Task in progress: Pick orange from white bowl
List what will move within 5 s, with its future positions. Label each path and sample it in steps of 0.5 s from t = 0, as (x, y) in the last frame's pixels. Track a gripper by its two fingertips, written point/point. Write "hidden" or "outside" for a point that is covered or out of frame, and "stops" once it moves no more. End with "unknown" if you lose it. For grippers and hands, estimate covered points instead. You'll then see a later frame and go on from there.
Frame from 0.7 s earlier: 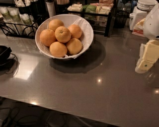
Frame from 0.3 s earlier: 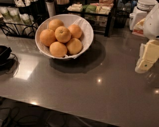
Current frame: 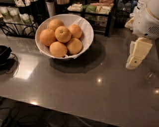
robot gripper with cream fingers: (129, 67)/(126, 26) (121, 63)/(117, 23) (113, 59)/(110, 19) (109, 56)/(105, 17) (108, 56)/(105, 18) (98, 53)/(96, 17) (93, 52)/(91, 16) (87, 51)/(87, 16) (80, 49)/(82, 14) (72, 46)/(75, 12) (68, 46)/(70, 13)

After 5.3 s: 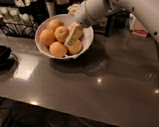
orange: (63, 34) (63, 34) (63, 34) (63, 34) (63, 34) (63, 34) (63, 34) (63, 34) (63, 34) (61, 33) (58, 27)
robot gripper with cream fingers: (67, 45)/(69, 13) (65, 44)/(68, 16) (64, 45)/(66, 18) (62, 45)/(63, 22) (62, 45)/(63, 23) (62, 45)/(63, 24) (63, 44)/(63, 27) (63, 44)/(63, 27) (63, 44)/(63, 27) (61, 43)/(61, 25) (58, 38)/(58, 19)

